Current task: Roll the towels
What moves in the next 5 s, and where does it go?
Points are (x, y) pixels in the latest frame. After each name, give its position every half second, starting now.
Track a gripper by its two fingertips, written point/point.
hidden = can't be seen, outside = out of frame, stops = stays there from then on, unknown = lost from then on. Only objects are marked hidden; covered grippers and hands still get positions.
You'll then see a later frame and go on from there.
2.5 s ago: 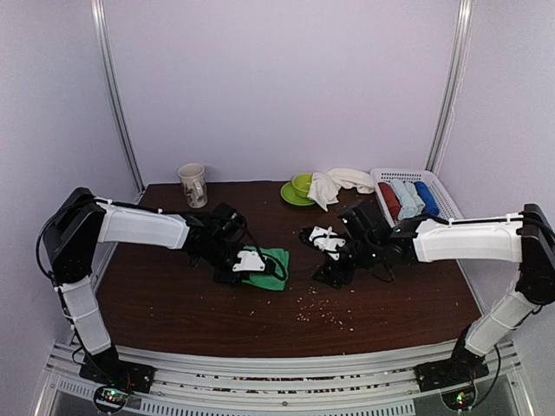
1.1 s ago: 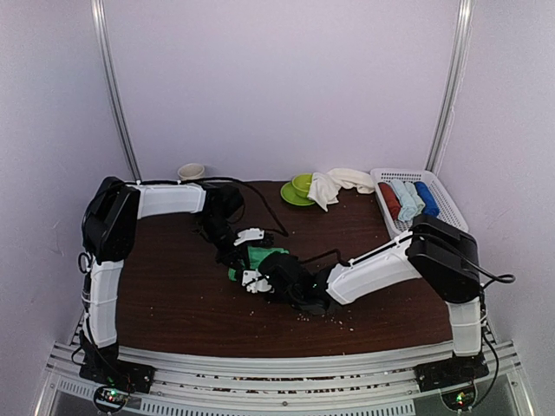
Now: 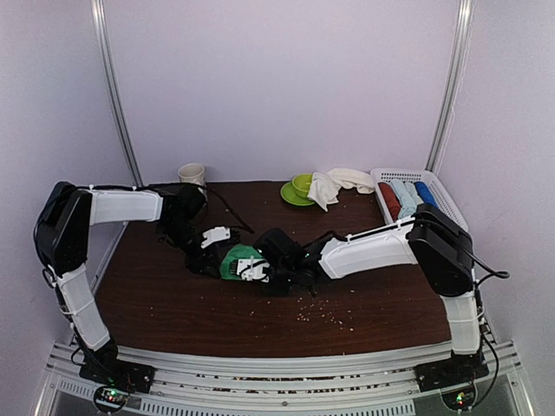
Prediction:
left gripper: (218, 276)/(227, 263) (208, 270)/(211, 255) (228, 283)/(228, 264) (237, 285)/(235, 264) (242, 286)/(239, 267) (240, 285)/(242, 269) (238, 283)/(244, 271) (235, 279)/(244, 270) stops
right gripper: (257, 279)/(265, 290) (253, 270)/(260, 280) (257, 277)/(265, 277) (255, 283)/(260, 284) (255, 283)/(260, 284) (263, 280)/(267, 281) (270, 276)/(274, 278) (269, 264)/(273, 267) (265, 263)/(270, 267) (262, 262)/(268, 267) (261, 265)/(268, 271)

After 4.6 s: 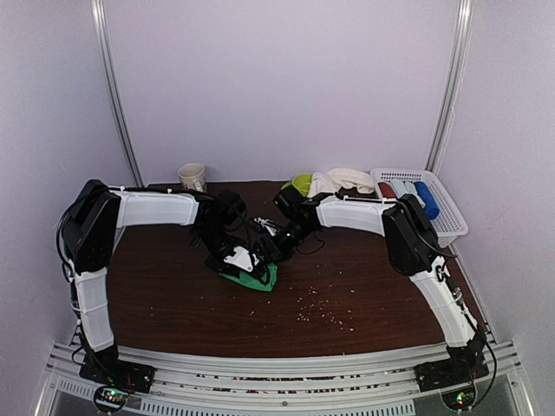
left gripper: (237, 277)/(247, 268) (238, 277)/(248, 267) (239, 277)/(247, 268) (239, 279)/(245, 271) (240, 281)/(243, 273) (239, 280)/(242, 273) (235, 276)/(239, 270) (229, 261)/(239, 256) (240, 264)/(247, 261) (243, 272)/(251, 264) (247, 280)/(254, 267)
right gripper: (261, 262)/(267, 267) (260, 266)/(268, 273) (259, 269)/(267, 275) (258, 270)/(264, 275) (256, 272)/(260, 275) (257, 271)/(260, 273) (258, 269)/(262, 271) stops

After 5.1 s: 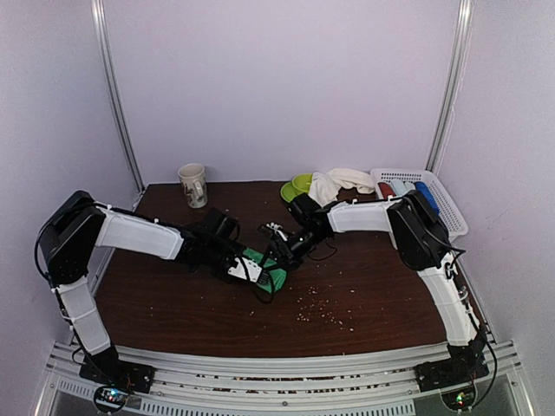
green towel: (262, 270) (261, 270) (259, 271) (258, 271) (295, 209) (363, 199) (404, 204) (403, 211) (402, 217) stops
left gripper: (247, 281)/(255, 267) (242, 280)/(251, 266) (238, 278)/(249, 265) (235, 277)/(247, 264) (211, 243)/(211, 236) (198, 252)/(196, 245) (193, 262)/(190, 256) stops
right gripper: (260, 267)/(265, 270) (259, 268)/(264, 271) (258, 269)/(262, 272) (257, 270)/(261, 273) (293, 212)/(297, 216) (359, 203)/(363, 207) (399, 208)/(403, 211) (397, 215)/(402, 218) (397, 222)/(402, 226) (398, 227)/(404, 231) (400, 229)/(410, 233)

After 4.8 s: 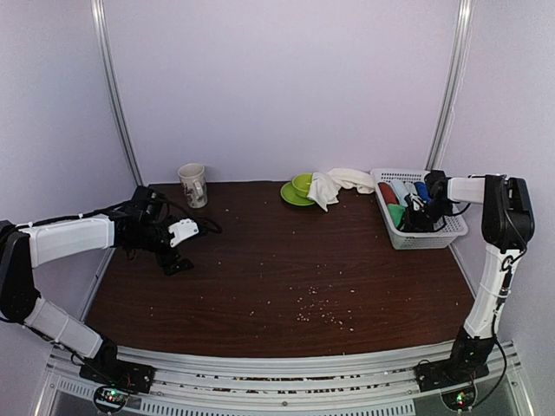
left gripper: (193, 266)/(191, 260) (193, 266)/(191, 260) (193, 266)/(190, 260) (192, 267)/(189, 261) (191, 268)/(188, 261) (191, 268)/(188, 262) (191, 269)/(188, 263) (191, 269)/(188, 263) (188, 262)/(185, 256) (181, 248)/(178, 242) (178, 244)/(174, 238)
right gripper: (399, 228)/(405, 231) (401, 231)/(418, 235) (401, 222)/(420, 227) (401, 216)/(420, 220) (400, 213)/(419, 215) (399, 217)/(416, 219) (398, 222)/(414, 224) (397, 222)/(414, 224) (388, 195)/(402, 196) (349, 181)/(359, 179) (310, 208)/(321, 206)

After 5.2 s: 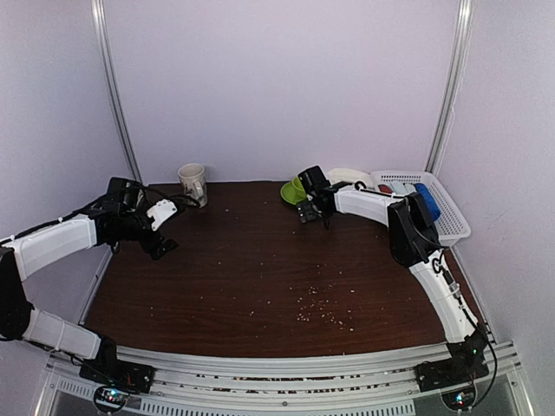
white towel: (337, 185) (337, 185) (337, 187) (303, 195) (309, 211) (338, 231) (364, 248) (362, 250) (360, 252) (361, 252) (303, 258)
left gripper: (179, 246)/(174, 240) (179, 246)/(174, 240) (180, 244)/(176, 237) (198, 238)/(193, 234) (228, 241)/(223, 236) (266, 248)/(262, 241) (302, 251)/(300, 245) (311, 247)/(307, 241) (316, 244)/(313, 238) (310, 249)/(312, 243) (259, 263)/(261, 257)
right gripper: (303, 222)/(314, 219) (308, 212)/(314, 211) (314, 198)/(319, 196) (308, 168)/(313, 171) (329, 175)/(334, 179) (365, 204)/(371, 207) (398, 228)/(404, 229) (400, 236)/(409, 236) (400, 243)/(411, 242) (393, 246)/(405, 245) (347, 269)/(363, 277)

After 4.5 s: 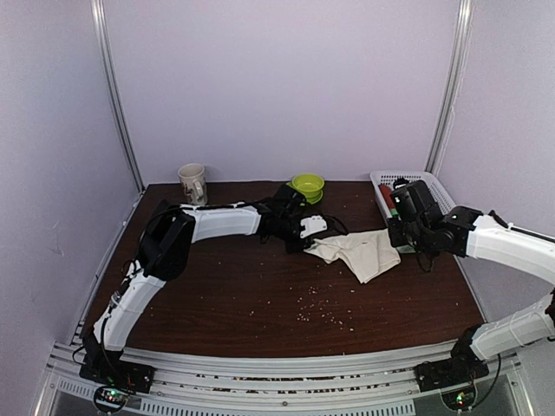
white towel: (361, 252) (303, 258) (256, 263) (252, 263) (255, 263) (258, 265) (262, 274) (267, 282) (269, 287) (269, 285) (267, 280)
left gripper: (310, 249)/(312, 243) (259, 263)/(261, 257) (217, 274)/(219, 269) (215, 272)/(218, 268) (205, 257)/(208, 253) (196, 243)/(199, 239) (200, 253)/(202, 249) (203, 263)/(205, 259) (205, 269)/(206, 264) (205, 267)/(206, 263) (202, 258)/(204, 253)
right gripper: (393, 246)/(405, 245) (346, 269)/(363, 277) (303, 288)/(323, 304) (273, 295)/(285, 306) (297, 273)/(304, 284) (325, 252)/(331, 265) (327, 270)/(338, 284) (329, 289)/(345, 303) (332, 317)/(353, 325) (330, 321)/(353, 328) (331, 311)/(353, 319)

